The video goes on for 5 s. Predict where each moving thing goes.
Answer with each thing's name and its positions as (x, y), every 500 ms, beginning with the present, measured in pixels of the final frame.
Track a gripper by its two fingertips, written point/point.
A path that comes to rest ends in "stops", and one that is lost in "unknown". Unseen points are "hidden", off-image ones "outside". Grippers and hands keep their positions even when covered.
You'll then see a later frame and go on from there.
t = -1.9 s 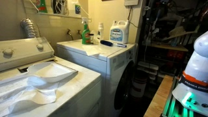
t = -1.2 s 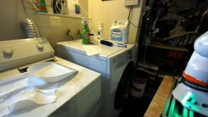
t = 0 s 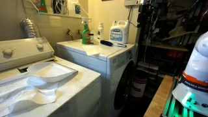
blue scrub brush: (112, 44) (112, 44) (112, 44) (112, 44) (112, 44) (112, 44) (112, 44) (113, 41) (114, 39) (115, 36) (116, 34)
gripper: (141, 27)/(138, 28) (132, 31)/(130, 32) (131, 30)/(129, 32) (125, 35)/(123, 37) (120, 40)/(118, 42) (119, 42)/(116, 44) (117, 44)/(115, 45) (115, 45)/(114, 46) (115, 43)/(115, 43) (118, 35)/(117, 37) (122, 30)/(122, 32)

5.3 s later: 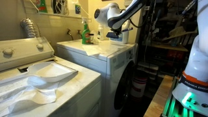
blue scrub brush: (117, 33) (117, 35) (116, 37) (114, 39) (113, 40) stops
gripper: (121, 31)/(121, 33) (120, 33)/(120, 34) (118, 36)/(118, 37) (116, 36)/(116, 37) (116, 36)/(116, 38) (115, 37)/(116, 42) (113, 35)/(115, 43) (113, 35)/(113, 43) (115, 30)/(112, 38) (116, 24)/(110, 30) (117, 22)/(111, 26)

